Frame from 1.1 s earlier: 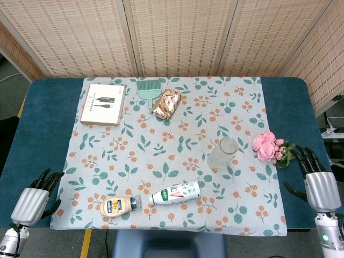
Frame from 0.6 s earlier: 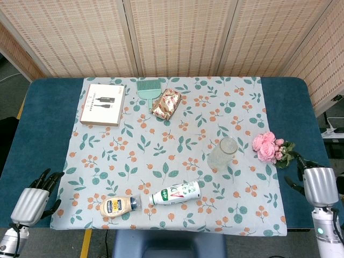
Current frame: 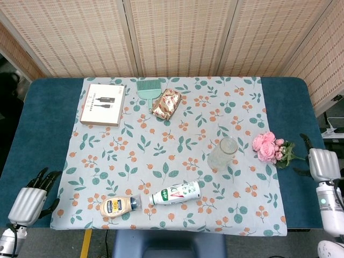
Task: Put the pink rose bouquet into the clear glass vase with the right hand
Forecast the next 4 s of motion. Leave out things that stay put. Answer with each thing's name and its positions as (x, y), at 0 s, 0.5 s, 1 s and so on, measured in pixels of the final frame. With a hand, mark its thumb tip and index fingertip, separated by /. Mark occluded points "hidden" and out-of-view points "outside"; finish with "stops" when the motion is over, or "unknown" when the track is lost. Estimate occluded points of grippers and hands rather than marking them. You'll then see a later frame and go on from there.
pink rose bouquet: (275, 150) (275, 150) (273, 147) (273, 143) (240, 141) (226, 142) (234, 141) (242, 136) (236, 131)
right robot hand: (293, 169)/(301, 134) (289, 158)/(285, 141) (280, 157)/(281, 139) (283, 151)/(282, 131) (253, 149)/(250, 130) (240, 150)/(236, 132) (245, 154)/(242, 134) (249, 150)/(247, 132) (238, 146)/(239, 132)

